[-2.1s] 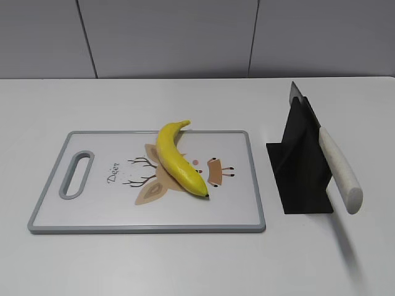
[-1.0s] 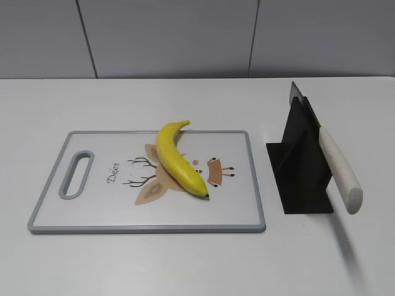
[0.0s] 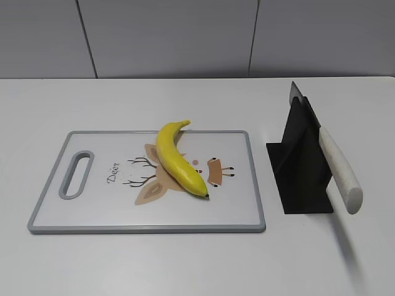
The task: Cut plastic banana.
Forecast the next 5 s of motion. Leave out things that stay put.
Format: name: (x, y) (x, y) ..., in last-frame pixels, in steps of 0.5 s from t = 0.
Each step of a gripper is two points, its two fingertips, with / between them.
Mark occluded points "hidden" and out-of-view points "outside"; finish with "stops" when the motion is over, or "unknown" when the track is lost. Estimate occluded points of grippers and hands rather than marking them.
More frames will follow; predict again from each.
white-handled knife: (323, 142) (323, 142) (323, 142) (323, 142) (323, 142) (323, 142) (323, 142) (324, 140) (327, 136) (340, 118) (322, 95)
robot's right gripper: outside outside outside (370, 143)/outside (314, 163)/(355, 158) (313, 188)/(348, 185) (312, 200)/(344, 198) (320, 197)/(333, 196) (322, 183)/(336, 182) (337, 160)/(351, 159) (343, 121)/(357, 119)

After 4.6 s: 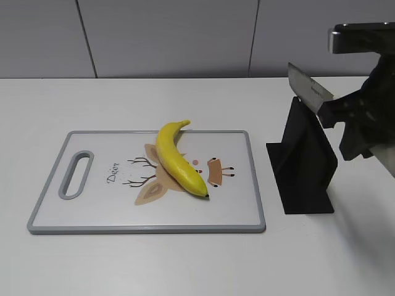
white-handled knife: (343, 114) (317, 90) (294, 78) (272, 84) (252, 87) (234, 89) (218, 90) (206, 89) (200, 93) (201, 109) (204, 128)
robot's left gripper: outside outside outside outside (4, 32)/(12, 72) (120, 50)/(117, 85) (140, 74)/(136, 105) (141, 86)/(138, 110) (134, 104)/(134, 105) (141, 111)/(141, 111) (151, 136)/(151, 136)
robot's right gripper: (339, 156)/(354, 155) (342, 115)/(356, 112) (328, 119)/(335, 110) (296, 105)/(298, 96) (285, 90)/(285, 81) (263, 94)/(263, 85) (245, 96)/(245, 87) (241, 93)/(241, 84) (239, 97)/(239, 89) (243, 121)/(242, 113) (243, 140)/(242, 132)

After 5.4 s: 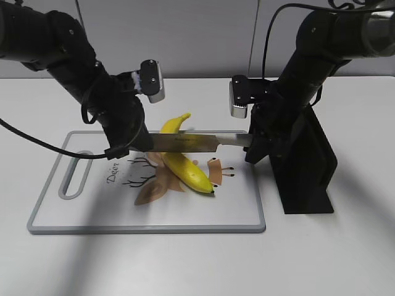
white-handled knife: (207, 142) (205, 123) (204, 105) (208, 90) (229, 80) (257, 56) (286, 53) (314, 62) (340, 74) (349, 95) (344, 101)
robot's left gripper: (157, 154)/(157, 154) (154, 147)/(154, 147) (149, 114)/(149, 114) (151, 94)/(149, 111) (135, 21)/(147, 51) outside/(96, 18) outside/(32, 39) outside outside outside outside
robot's right gripper: (244, 162)/(243, 155) (242, 146)/(242, 139) (245, 117)/(245, 109) (248, 105)/(247, 97) (261, 94)/(261, 86) (283, 68)/(288, 62) (300, 42)/(310, 41) (345, 44)/(359, 43) (344, 99)/(359, 99) (342, 118)/(358, 118) (336, 134)/(351, 135)

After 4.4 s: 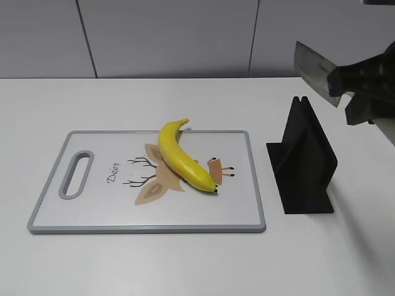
white-handled knife: (351, 94) (345, 100) (340, 105) (338, 122) (336, 125) (334, 127) (332, 131) (326, 143) (325, 146) stops
robot's right gripper: (348, 119)/(363, 119) (337, 130)/(353, 130) (332, 134)/(347, 135) (329, 150)/(344, 152) (329, 154)/(344, 155) (333, 148)/(348, 149) (329, 158)/(343, 159) (323, 172)/(337, 172) (312, 179)/(342, 179) (301, 142)/(352, 138) (336, 138)/(376, 111)

